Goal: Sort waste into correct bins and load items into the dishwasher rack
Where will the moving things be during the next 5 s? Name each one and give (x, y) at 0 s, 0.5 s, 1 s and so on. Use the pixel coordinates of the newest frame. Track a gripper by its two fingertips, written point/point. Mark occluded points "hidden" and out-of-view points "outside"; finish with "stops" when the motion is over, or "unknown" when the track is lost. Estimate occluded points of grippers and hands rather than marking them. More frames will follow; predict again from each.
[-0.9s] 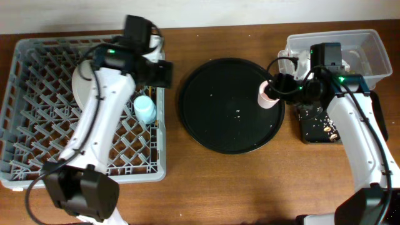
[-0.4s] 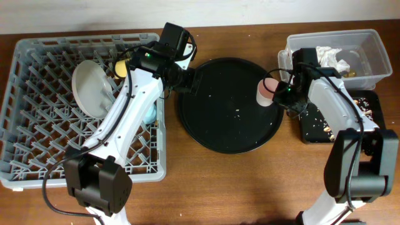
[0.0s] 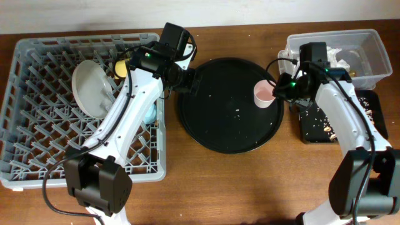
pink cup: (264, 94) (264, 96) (247, 86) (229, 76) (219, 69) (153, 80) (123, 140) stops
robot's left gripper: (173, 77)/(197, 85) (174, 78)/(198, 85) (214, 70)/(215, 72) (224, 75)/(222, 77) (222, 72)/(221, 75) (140, 79)/(157, 79) (112, 143)/(131, 140) (104, 138)/(135, 133) (84, 78)/(123, 70) stops
robot's right gripper: (273, 91)/(286, 97) (276, 102)/(276, 102) (242, 74)/(242, 74) (227, 72)/(227, 72) (225, 71)/(227, 70) (260, 80)/(276, 88) (265, 85)/(282, 93) (266, 86)/(283, 94) (293, 104)/(330, 106) (317, 137)/(361, 138) (283, 134)/(315, 133)

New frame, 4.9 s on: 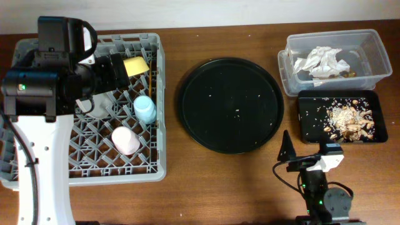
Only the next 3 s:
robot's left gripper: (84, 79)/(124, 70) (84, 79)/(123, 70) (91, 72)/(131, 72) (104, 135)/(140, 139) (106, 140)/(141, 144) stops
robot's right gripper: (287, 131)/(319, 129) (282, 135)/(313, 135) stops

